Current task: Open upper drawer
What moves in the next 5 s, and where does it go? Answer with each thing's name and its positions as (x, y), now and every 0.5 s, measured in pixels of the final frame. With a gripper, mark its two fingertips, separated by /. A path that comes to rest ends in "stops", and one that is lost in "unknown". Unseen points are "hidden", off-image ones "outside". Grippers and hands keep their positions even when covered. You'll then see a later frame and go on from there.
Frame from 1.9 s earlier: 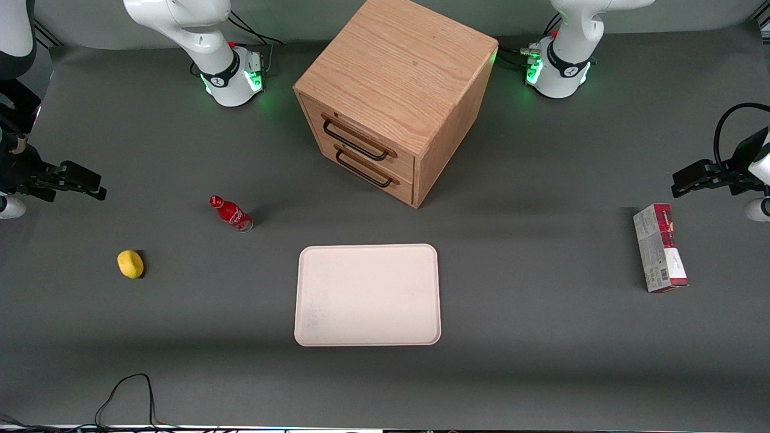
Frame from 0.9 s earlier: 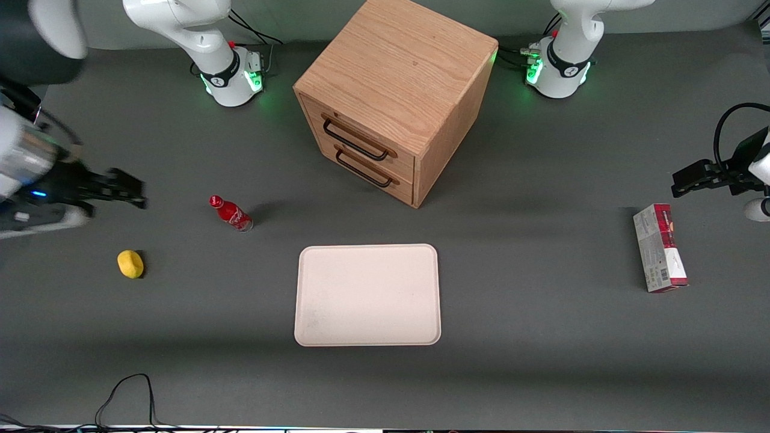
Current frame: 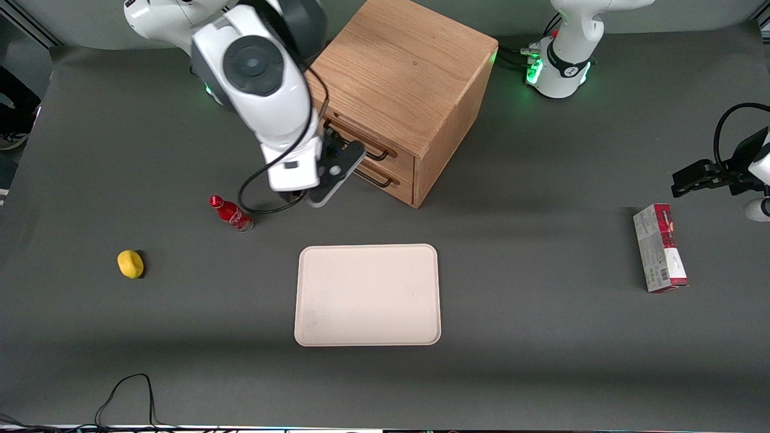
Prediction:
gripper: (303, 196)/(332, 164) (326, 180)/(347, 146) (320, 166)/(339, 131) (330, 157)/(349, 121) (333, 166)/(351, 132) (335, 169)/(352, 136) (335, 172)/(352, 139) (334, 173)/(352, 140) (333, 177)/(351, 144) (335, 180)/(352, 148) (333, 184)/(350, 152)

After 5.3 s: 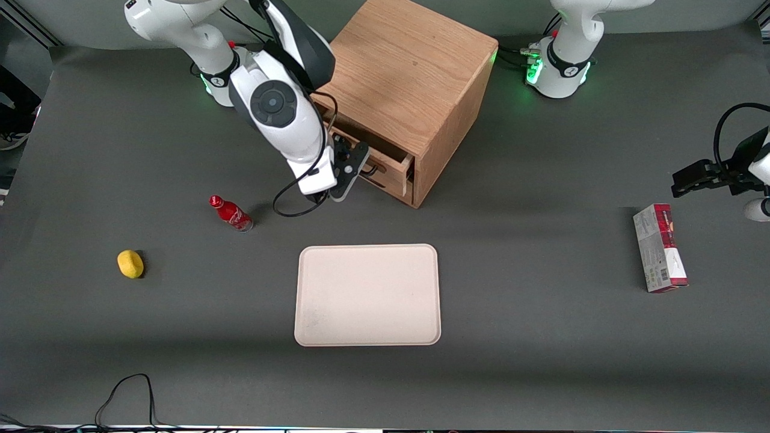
wooden upper drawer with black handle: (385, 101) (369, 124) (354, 144) (343, 159) (332, 174) stops
gripper: (326, 194)/(344, 163) (306, 217)/(328, 186) (289, 236)/(313, 205) (271, 254)/(297, 225) (260, 265)/(288, 236) (246, 260)/(276, 228) (146, 245)/(192, 224) (72, 219)/(121, 214) (61, 213)/(106, 211) (57, 205)/(105, 202) (59, 201)/(106, 198)

